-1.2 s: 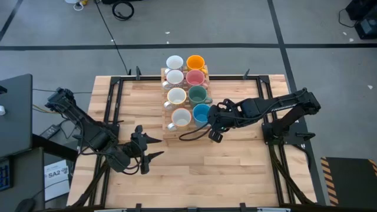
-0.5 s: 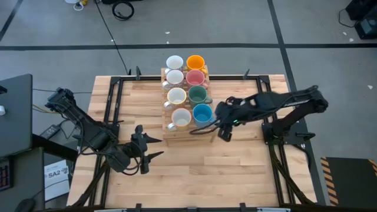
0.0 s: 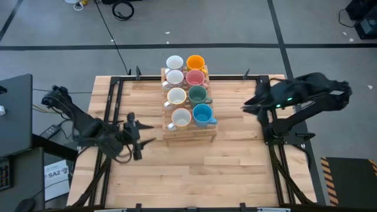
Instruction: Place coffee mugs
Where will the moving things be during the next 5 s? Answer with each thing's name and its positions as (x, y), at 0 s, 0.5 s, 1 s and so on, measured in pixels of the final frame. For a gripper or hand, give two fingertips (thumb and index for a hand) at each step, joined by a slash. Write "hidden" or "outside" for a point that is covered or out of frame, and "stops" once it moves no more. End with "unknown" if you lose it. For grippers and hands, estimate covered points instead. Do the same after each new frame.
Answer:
robot's left gripper: (155, 130)/(157, 140) (155, 123)/(156, 132) (149, 119)/(150, 127) (147, 119)/(147, 128) stops
robot's right gripper: (241, 112)/(242, 106) (249, 113)/(249, 108) (250, 117)/(249, 112) (253, 118)/(252, 113) (246, 122)/(245, 117) (238, 125)/(237, 119) (234, 117)/(235, 112) stops

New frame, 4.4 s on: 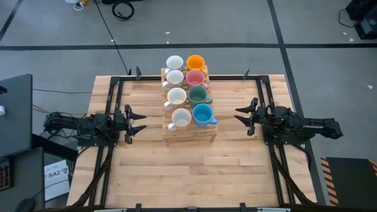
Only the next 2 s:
human hand: outside outside (12, 211)/(19, 207) (18, 204)/(29, 198) (16, 207)/(29, 201)

